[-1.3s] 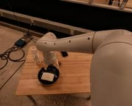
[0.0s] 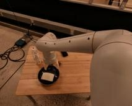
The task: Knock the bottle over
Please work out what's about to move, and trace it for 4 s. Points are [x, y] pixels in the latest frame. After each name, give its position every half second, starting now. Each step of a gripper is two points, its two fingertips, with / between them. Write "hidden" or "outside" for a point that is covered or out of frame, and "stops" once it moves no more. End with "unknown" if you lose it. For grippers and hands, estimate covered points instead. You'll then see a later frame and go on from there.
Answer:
robot's right gripper: [46, 70]/[59, 68] [46, 70]/[59, 68] [46, 70]/[59, 68] [44, 69]/[57, 67] [38, 66]/[51, 63] [33, 61]/[44, 58] [30, 57]/[41, 53] [29, 54]/[40, 51] [33, 52]/[44, 49]

